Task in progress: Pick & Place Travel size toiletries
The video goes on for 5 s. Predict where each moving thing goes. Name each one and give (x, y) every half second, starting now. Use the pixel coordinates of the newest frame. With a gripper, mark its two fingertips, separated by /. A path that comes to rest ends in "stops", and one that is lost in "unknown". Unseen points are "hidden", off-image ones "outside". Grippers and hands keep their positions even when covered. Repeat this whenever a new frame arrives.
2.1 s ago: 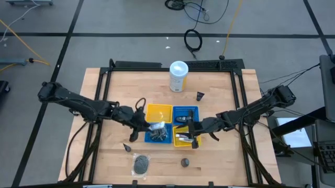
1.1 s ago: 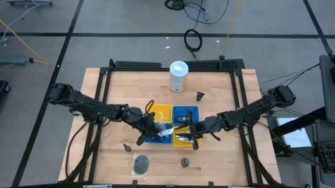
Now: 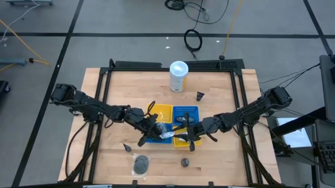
small white tube: (167, 135) (167, 135) (167, 135) (174, 135) (184, 135) (190, 136) (193, 138) (195, 139) stops
robot's left gripper: (163, 137)/(162, 138) (163, 137)/(162, 139) (163, 136)/(162, 139) (164, 130)/(162, 133) stops
robot's right gripper: (172, 136)/(171, 131) (171, 134)/(171, 134) (172, 134)/(172, 134) (178, 133)/(178, 133) (185, 135)/(185, 135) (189, 134)/(189, 134) (190, 134)/(190, 134) (189, 132)/(190, 129) (189, 122)/(190, 116) (193, 107)/(195, 102) (196, 98)/(199, 94)

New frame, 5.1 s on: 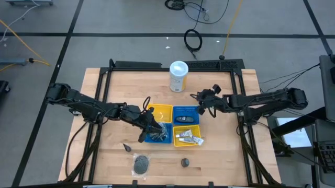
black tube: (200, 96) (200, 96) (200, 96) (200, 96) (197, 96) (189, 99) (182, 110) (179, 119) stops
robot's left gripper: (162, 128)/(162, 132) (162, 128)/(162, 131) (162, 128)/(162, 131) (162, 128)/(162, 131) (163, 127)/(162, 130) (164, 120)/(164, 123) (165, 118)/(165, 121) (165, 115)/(165, 120) (166, 110)/(167, 119) (173, 115)/(173, 124) (181, 119)/(181, 128)
robot's right gripper: (197, 97)/(200, 93) (198, 95)/(201, 92) (200, 96)/(203, 93) (199, 96)/(200, 95) (198, 94)/(198, 94) (191, 95)/(191, 95) (189, 109)/(189, 109) (186, 118)/(186, 118) stops

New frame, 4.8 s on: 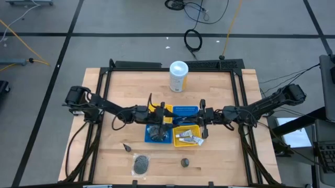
black tube: (178, 121) (178, 121) (178, 121) (174, 119) (165, 115) (157, 112) (157, 113) (157, 114) (157, 115) (159, 117) (161, 119)
robot's left gripper: (179, 117)/(178, 126) (181, 120)/(181, 127) (181, 122)/(180, 126) (179, 121)/(179, 125) (158, 112)/(159, 115) (150, 111)/(151, 115) (152, 110)/(152, 114) (152, 110)/(152, 113) (154, 109)/(155, 113) (159, 108)/(160, 112) (150, 117)/(150, 122)

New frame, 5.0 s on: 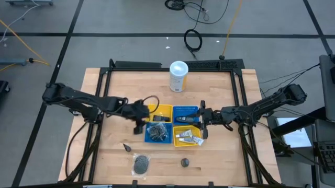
dark gray tube: (127, 148) (127, 148) (127, 148) (127, 148) (127, 148) (127, 148) (127, 148) (135, 142) (143, 135) (153, 117) (158, 109)
robot's left gripper: (150, 117)/(150, 122) (136, 144)/(134, 149) (128, 146)/(126, 152) (127, 145)/(124, 151) (127, 144)/(125, 150) (127, 145)/(125, 150) (125, 149)/(125, 149) (131, 148)/(131, 148) (142, 135)/(142, 136) (152, 115)/(152, 115) (156, 108)/(156, 108)

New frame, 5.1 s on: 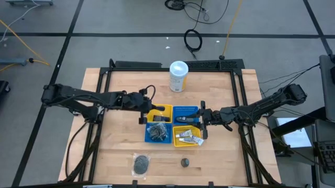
gray pad in clear wrapper: (141, 165) (141, 165) (141, 165) (141, 165) (141, 165) (141, 165) (141, 165) (143, 168) (144, 170) stops
robot's left gripper: (156, 107)/(156, 108) (156, 106)/(156, 107) (157, 106)/(157, 107) (157, 103)/(157, 108) (151, 121)/(151, 126) (136, 145)/(136, 150) (136, 149)/(136, 154) (136, 155)/(136, 160) (136, 158)/(135, 163) (137, 161)/(136, 166) (134, 164)/(133, 164)

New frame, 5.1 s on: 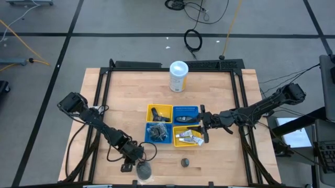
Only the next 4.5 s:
robot's left gripper: (134, 164)/(134, 164) (137, 162)/(137, 162) (141, 151)/(141, 151) (139, 153)/(139, 156) (135, 149)/(136, 155) (136, 152)/(136, 156) (136, 152)/(137, 155) (138, 155)/(138, 159) (137, 158)/(137, 161) (134, 157)/(135, 161)

